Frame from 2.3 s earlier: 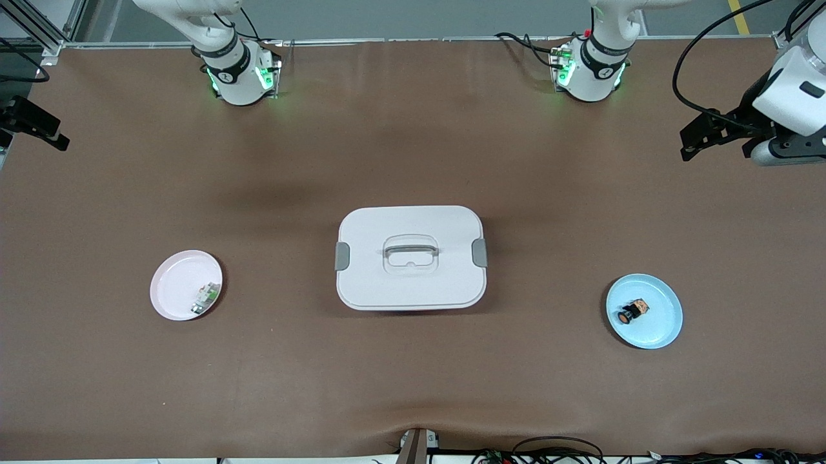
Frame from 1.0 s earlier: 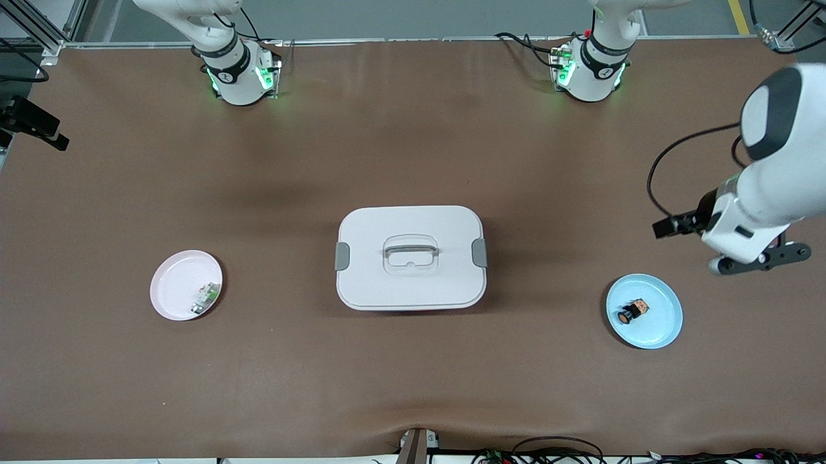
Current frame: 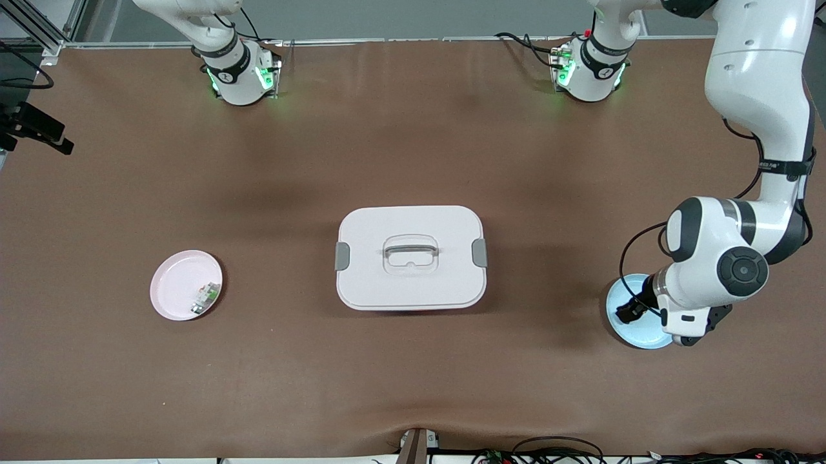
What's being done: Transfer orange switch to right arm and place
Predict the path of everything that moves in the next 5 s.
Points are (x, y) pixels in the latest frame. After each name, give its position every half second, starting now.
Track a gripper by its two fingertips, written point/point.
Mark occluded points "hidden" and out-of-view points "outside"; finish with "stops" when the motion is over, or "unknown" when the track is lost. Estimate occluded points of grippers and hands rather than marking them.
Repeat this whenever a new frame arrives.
orange and black switch: (632, 311) (632, 311) (632, 311) (632, 311) (632, 311) (632, 311) (626, 308) (589, 291) (528, 264) (466, 234) (429, 220)
robot's left gripper: (622, 311)/(649, 287) (628, 324)/(654, 301) (626, 325)/(650, 302) (624, 323)/(648, 301) (621, 321)/(643, 300) (622, 320)/(641, 303) (618, 315)/(638, 298) (582, 296)/(601, 277) (519, 277)/(531, 251) (456, 246)/(465, 213) (424, 235)/(430, 200)
robot's right gripper: (17, 147)/(70, 150) (18, 149)/(71, 153) (14, 148)/(67, 152) (17, 149)/(70, 153) (61, 160)/(106, 159) (107, 165)/(149, 165) (147, 173)/(185, 174) (194, 173)/(233, 177) (238, 183)/(272, 186) (290, 194)/(320, 195) (328, 201)/(353, 204)

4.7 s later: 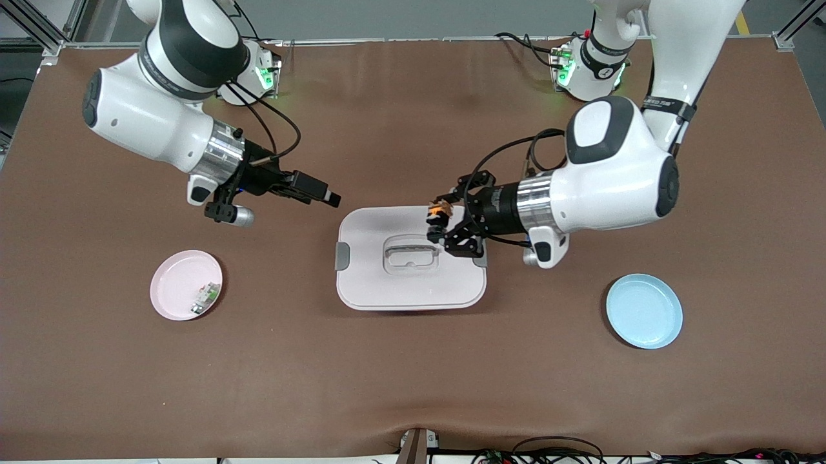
orange and black switch: (438, 220) (423, 219) (411, 217) (409, 217) (409, 217) (409, 217) (409, 217) (409, 218) (407, 218) (374, 226) (295, 241)
robot's left gripper: (430, 237)/(437, 202) (416, 233)/(421, 199) (406, 230)/(410, 196) (403, 229)/(408, 195) (403, 229)/(408, 195) (404, 229)/(408, 195) (403, 230)/(407, 196) (405, 234)/(410, 192) (406, 236)/(411, 191) (433, 245)/(440, 201) (497, 265)/(512, 224)
robot's right gripper: (312, 199)/(338, 202) (333, 200)/(358, 201) (369, 196)/(397, 197) (394, 207)/(422, 210) (398, 201)/(428, 203) (405, 198)/(429, 199) (412, 199)/(425, 200) (412, 201)/(423, 201) (411, 203)/(422, 203) (378, 212)/(391, 209) (288, 229)/(301, 222)

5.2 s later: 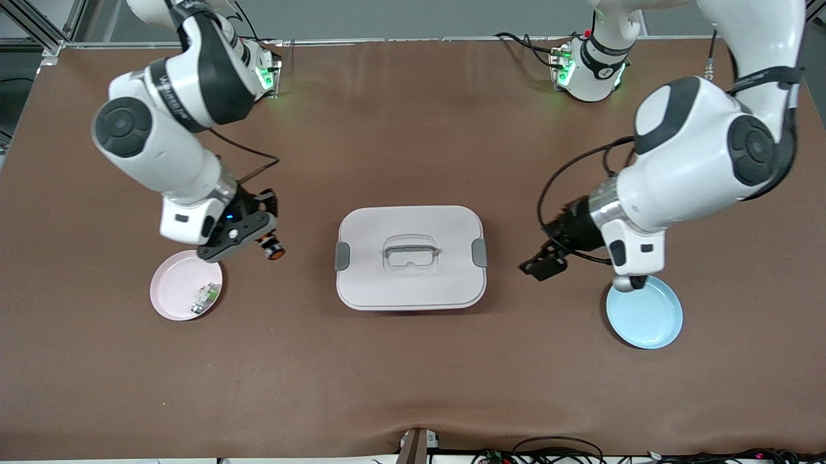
orange and black switch: (270, 246) (216, 254) (162, 262) (136, 268) (154, 272) (169, 275) (175, 280) (178, 285) stops
robot's left gripper: (525, 268)/(546, 233) (594, 273)/(628, 247) (677, 248)/(725, 231) (698, 200)/(754, 189) (701, 163)/(758, 154) (700, 157)/(757, 148) stops
robot's right gripper: (257, 236)/(270, 228) (170, 251)/(181, 239) (110, 261)/(121, 248) (116, 272)/(125, 260) (136, 274)/(144, 263) (156, 277)/(164, 266) (159, 285)/(167, 274) (164, 288)/(171, 278) (166, 289)/(173, 279) (153, 302)/(173, 273) (142, 287)/(169, 259)

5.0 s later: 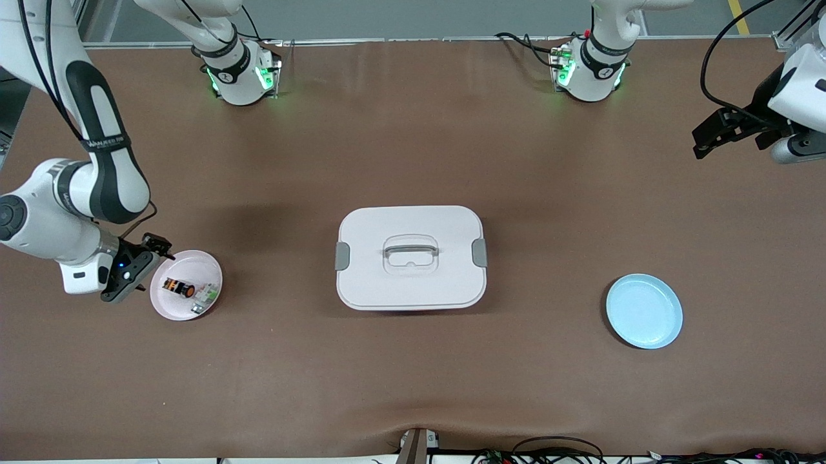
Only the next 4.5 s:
robot's right gripper: (142, 286)/(170, 258) (139, 259)/(174, 244) (116, 243)/(155, 238) (68, 221)/(114, 220) (13, 203)/(68, 203) (11, 176)/(65, 178) (7, 145)/(62, 147) stops

